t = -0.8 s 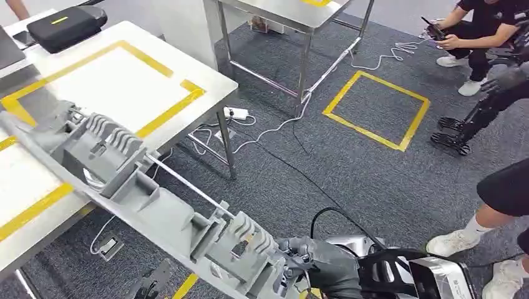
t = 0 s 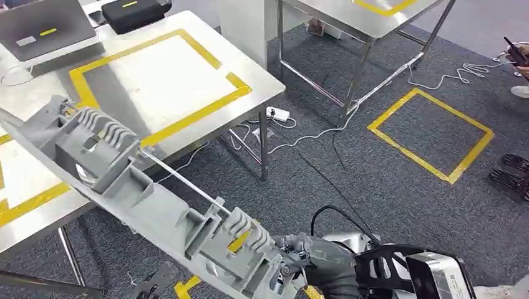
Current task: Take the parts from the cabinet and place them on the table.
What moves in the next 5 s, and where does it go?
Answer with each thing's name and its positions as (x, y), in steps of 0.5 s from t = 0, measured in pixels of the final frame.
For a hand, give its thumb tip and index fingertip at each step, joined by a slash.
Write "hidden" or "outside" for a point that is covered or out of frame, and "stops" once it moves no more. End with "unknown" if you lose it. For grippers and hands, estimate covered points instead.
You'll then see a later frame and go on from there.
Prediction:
right robot hand: (244, 296)/(275, 279) (244, 296)/(274, 279) (243, 296)/(273, 278) (243, 296)/(273, 278) (243, 296)/(273, 278) (243, 296)/(273, 279) (243, 296)/(274, 279) (243, 296)/(274, 280) (243, 297)/(274, 281) (243, 297)/(274, 282) (230, 295)/(251, 274)

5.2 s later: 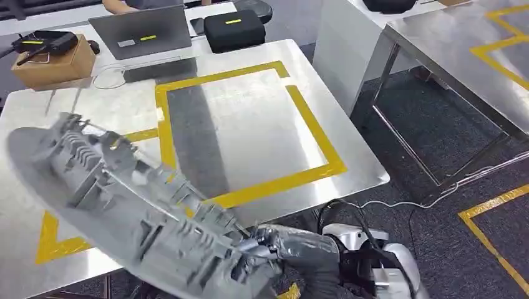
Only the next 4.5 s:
grey plastic hubcap: (139, 213) (222, 165) (267, 137) (304, 115) (298, 126) (283, 135) (269, 142) (260, 145) (258, 154) (263, 154)
right robot hand: (222, 293)/(236, 268) (265, 204)/(260, 176) (286, 164)/(282, 142) (303, 135)/(304, 122) (288, 154)/(284, 142) (269, 169)/(262, 158) (257, 176)/(250, 164) (254, 180)/(245, 160) (252, 189)/(235, 152) (251, 189)/(241, 150)
left robot hand: (169, 282)/(166, 265) (168, 280)/(169, 264) (169, 278)/(172, 263) (171, 277)/(174, 261) (172, 278)/(175, 262) (173, 277)/(178, 261) (172, 277)/(176, 261) stops

